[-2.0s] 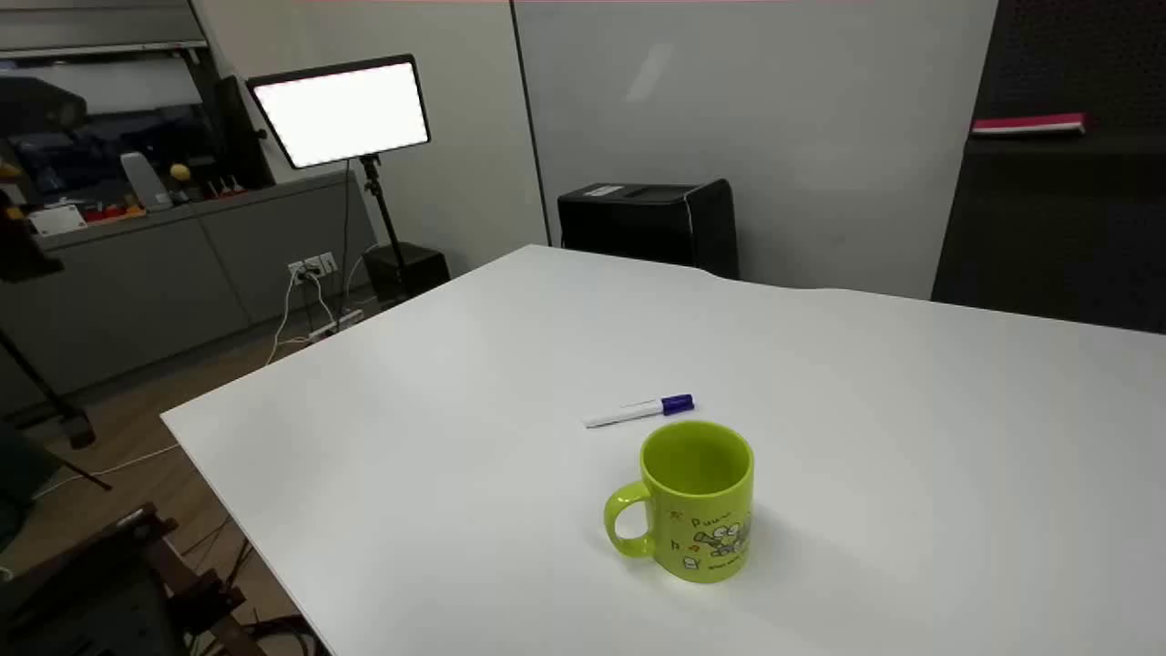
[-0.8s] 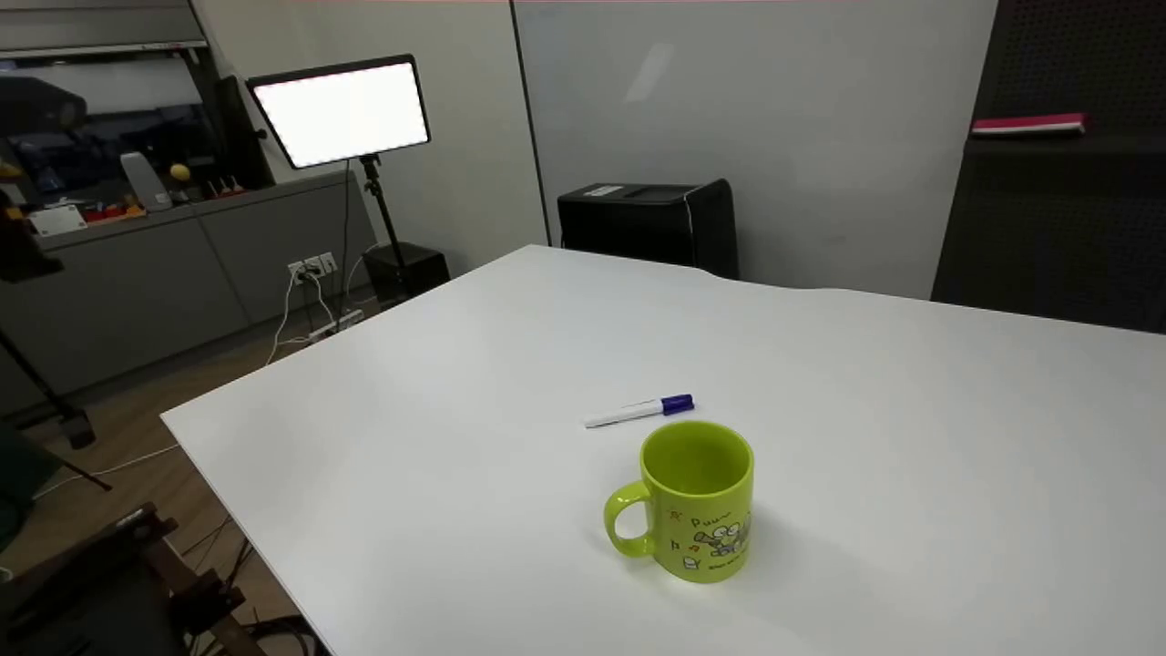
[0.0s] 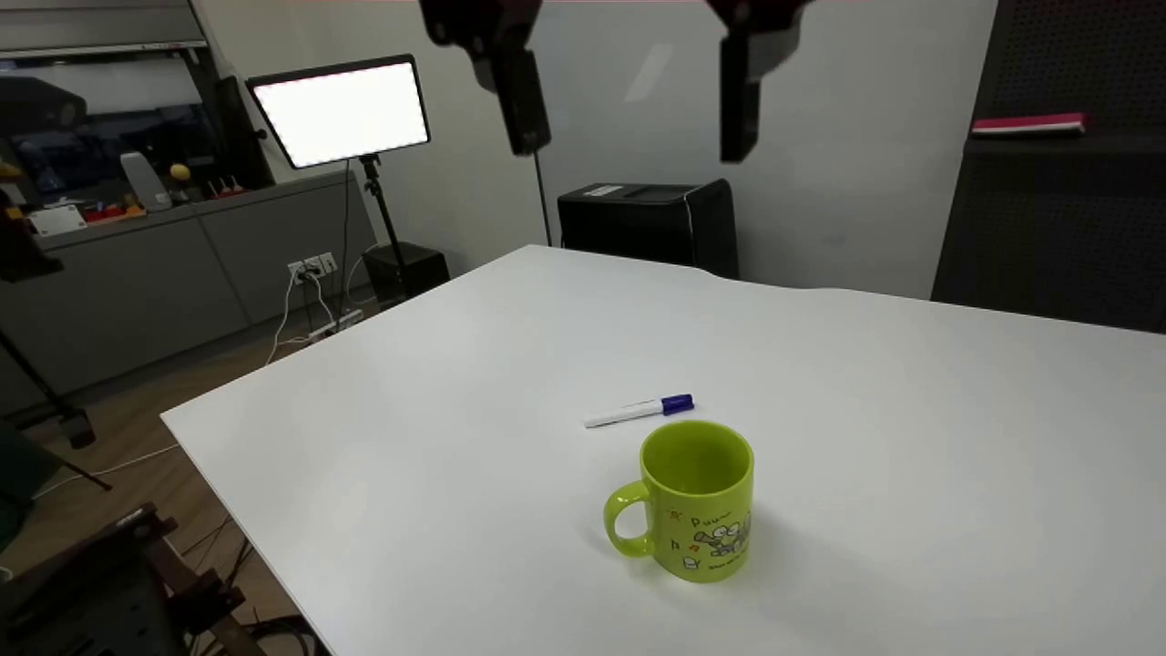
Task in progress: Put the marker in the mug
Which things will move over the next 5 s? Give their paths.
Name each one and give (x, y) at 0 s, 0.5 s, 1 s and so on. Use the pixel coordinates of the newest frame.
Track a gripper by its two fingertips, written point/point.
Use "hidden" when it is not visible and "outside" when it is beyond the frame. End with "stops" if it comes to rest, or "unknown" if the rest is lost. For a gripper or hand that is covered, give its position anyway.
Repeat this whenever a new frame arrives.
gripper: (736, 144)/(544, 144) (793, 239)/(631, 224) (797, 272)/(672, 253) (753, 294)/(662, 267) (705, 288)/(644, 257) (683, 285)/(634, 254) (684, 284)/(635, 252) (682, 293)/(633, 261) (679, 322)/(633, 289) (671, 340)/(627, 310) (652, 366)/(612, 338)

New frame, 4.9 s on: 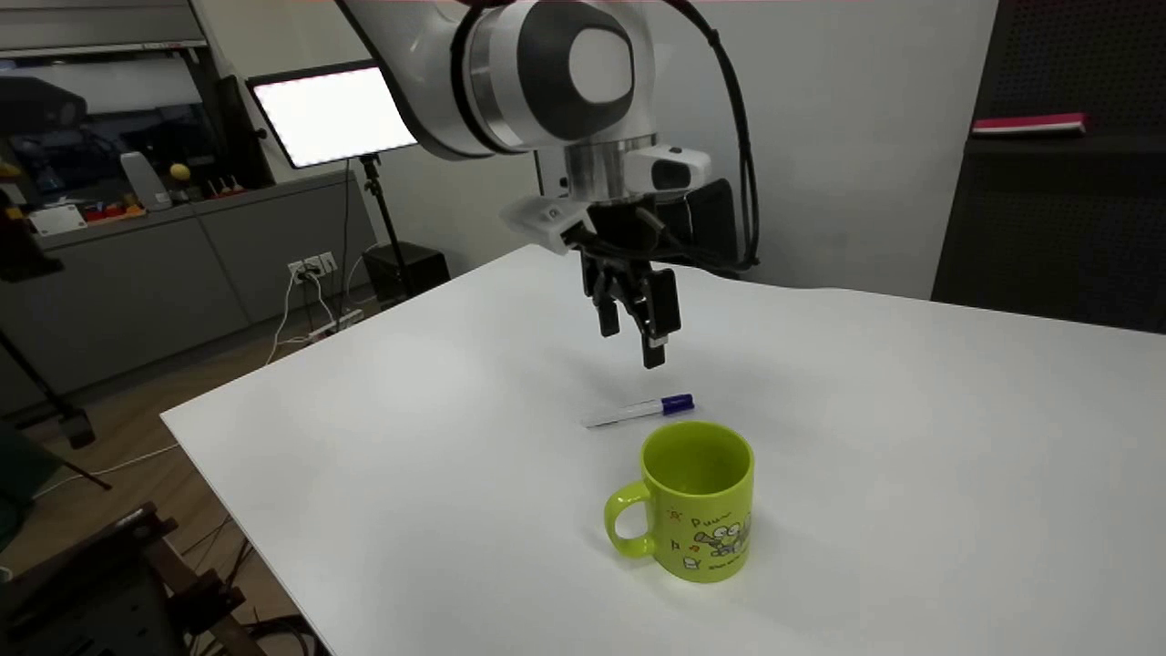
white marker with blue cap: (639, 412) (639, 412) (639, 412) (639, 412) (639, 412) (634, 400) (645, 393) (669, 376) (705, 336) (731, 311) (749, 315)
gripper: (653, 363)/(613, 335) (650, 384)/(612, 356) (653, 401)/(617, 369) (651, 416)/(616, 383) (650, 421)/(617, 388) (645, 409)/(628, 392) (650, 401)/(643, 394) (680, 379)/(673, 374) (714, 341)/(706, 336) (750, 304)/(740, 300) (776, 299)/(764, 294)

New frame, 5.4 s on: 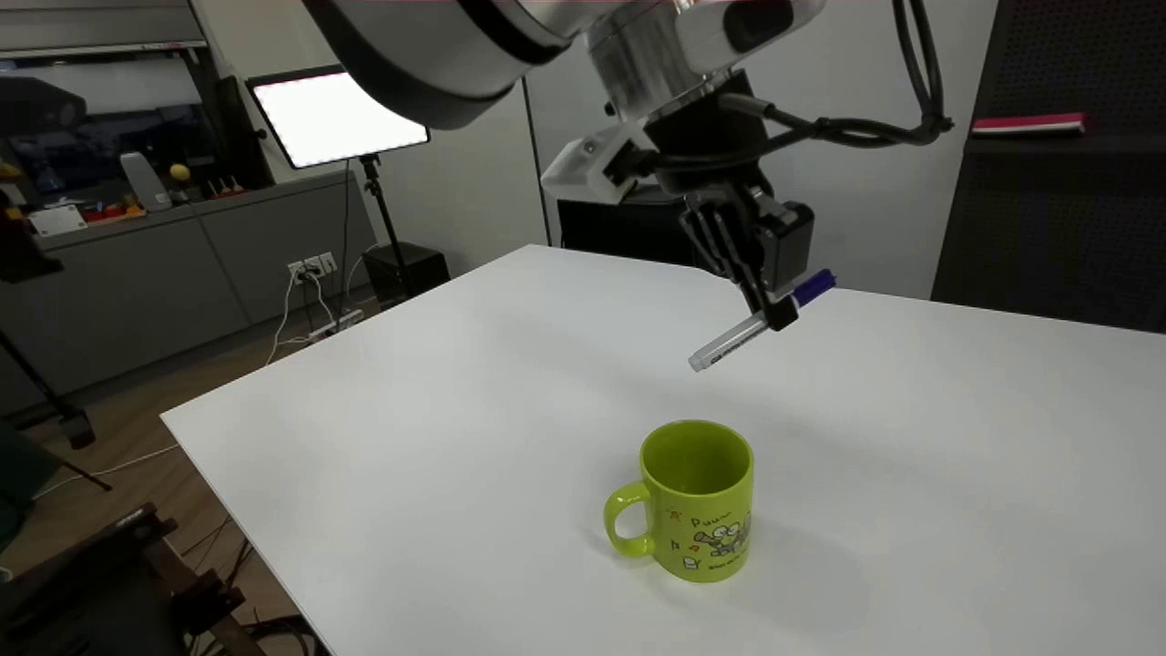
white marker with blue cap: (763, 319) (755, 357) (743, 391) (737, 404) (735, 404) (741, 401) (750, 409) (743, 420) (737, 426) (734, 439) (727, 470)
gripper: (784, 318)/(771, 313) (776, 354)/(762, 348) (764, 387)/(751, 381) (758, 400)/(745, 393) (743, 404)/(730, 397) (758, 392)/(746, 385) (767, 407)/(756, 400) (757, 411)/(746, 403) (747, 423)/(737, 416) (754, 429)/(735, 416) (761, 437)/(717, 405)

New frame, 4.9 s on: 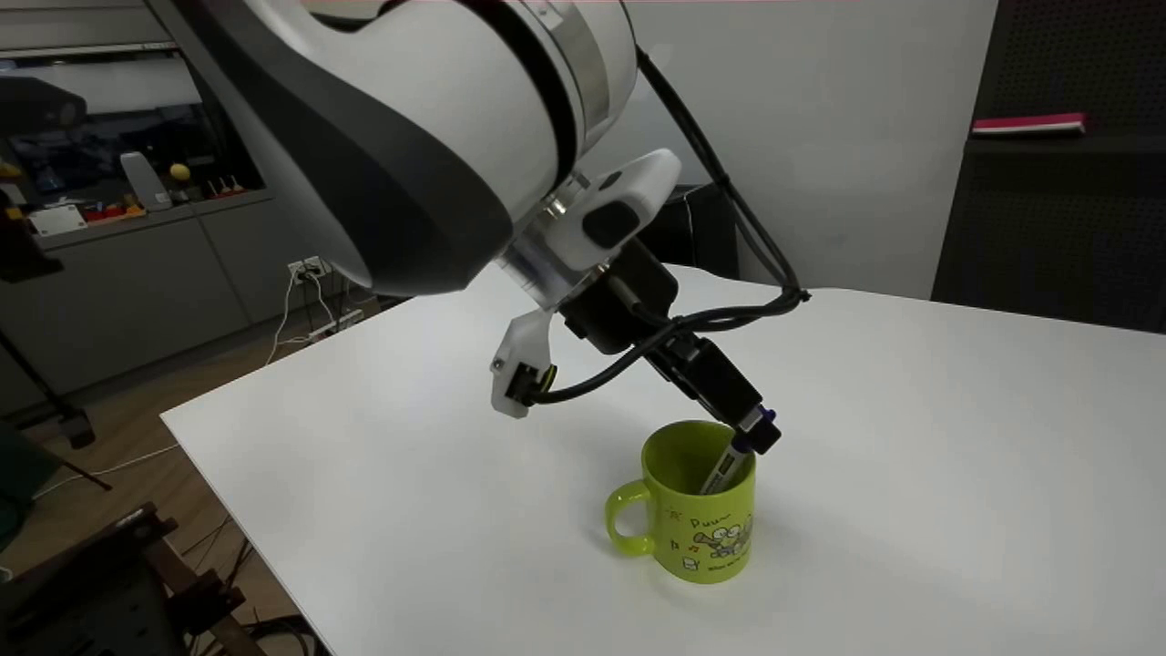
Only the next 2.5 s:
gripper: (761, 436)/(723, 409) (748, 436)/(699, 398) (742, 392)/(691, 360) (704, 361)/(652, 333) (656, 358)/(602, 331) (635, 353)/(574, 327)

